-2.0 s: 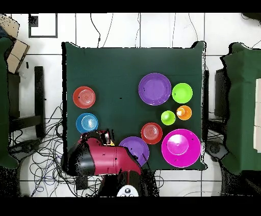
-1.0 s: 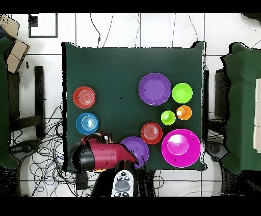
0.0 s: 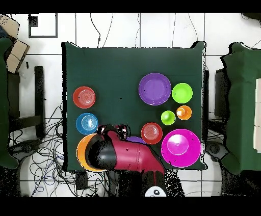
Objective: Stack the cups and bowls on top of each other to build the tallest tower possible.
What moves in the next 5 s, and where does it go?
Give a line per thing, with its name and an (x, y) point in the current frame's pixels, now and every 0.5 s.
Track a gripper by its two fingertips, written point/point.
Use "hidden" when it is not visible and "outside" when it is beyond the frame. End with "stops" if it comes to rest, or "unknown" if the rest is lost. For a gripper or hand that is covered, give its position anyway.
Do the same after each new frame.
gripper: (113, 124)/(122, 124) (110, 127)/(119, 127) (109, 129)/(118, 128) (110, 129)/(119, 128) (108, 129)/(116, 128) (107, 128)/(115, 127) (108, 128)/(117, 128) (111, 129)/(119, 129) (108, 129)/(115, 128) (107, 129)/(114, 128) (109, 125)/(116, 124)

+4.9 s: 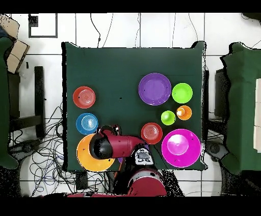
gripper: (108, 126)/(116, 125) (109, 123)/(116, 122) (111, 117)/(119, 116) (114, 111)/(122, 111) (118, 109)/(126, 109) (114, 110)/(122, 109) (109, 109)/(117, 108) (113, 112)/(122, 112) (108, 123)/(117, 123) (94, 134)/(104, 133) (97, 133)/(106, 132)

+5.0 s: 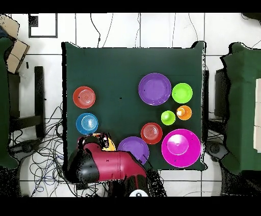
gripper: (95, 133)/(104, 132) (103, 134)/(112, 133) (110, 137)/(119, 137) (110, 140)/(118, 139) (109, 143)/(117, 142) (109, 146)/(117, 145) (111, 147)/(119, 146) (111, 150)/(118, 149) (110, 152)/(118, 151) stops

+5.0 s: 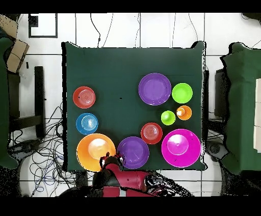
large orange bowl: (96, 152) (96, 152) (96, 152) (96, 152) (96, 152) (95, 153) (95, 153) (96, 151) (100, 148) stops
gripper: (110, 153)/(118, 152) (110, 153)/(118, 152) (110, 154)/(118, 153) (110, 154)/(118, 153) (111, 154)/(118, 153) (115, 153)/(115, 153) (115, 153)/(115, 153) (113, 149)/(113, 149) (111, 145)/(111, 145) (108, 140)/(108, 140) (107, 132)/(107, 132)

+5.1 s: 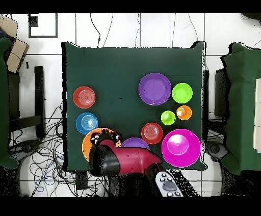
gripper: (107, 129)/(107, 129) (108, 129)/(109, 129) (105, 129)/(113, 129) (105, 126)/(113, 126) (113, 122)/(122, 122) (119, 117)/(127, 117) (112, 119)/(120, 119) (107, 121)/(115, 120) (107, 124)/(115, 123) (107, 131)/(115, 130) (105, 138)/(112, 136)

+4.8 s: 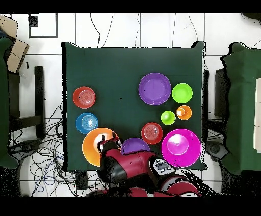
large orange bowl: (102, 147) (102, 147) (102, 147) (102, 147) (102, 147) (102, 147) (102, 147) (102, 147) (102, 146) (104, 141) (107, 134)
small blue bowl: (87, 123) (87, 123) (87, 123) (87, 123) (87, 123) (87, 123) (87, 123) (87, 123) (87, 123) (85, 122) (80, 118)
gripper: (105, 136)/(113, 134) (103, 140)/(111, 137) (104, 144)/(112, 142) (109, 143)/(116, 140) (105, 137)/(113, 134) (105, 133)/(112, 129) (113, 125)/(120, 120) (116, 123)/(122, 118) (112, 129)/(118, 124) (108, 128)/(114, 123) (112, 127)/(117, 122)

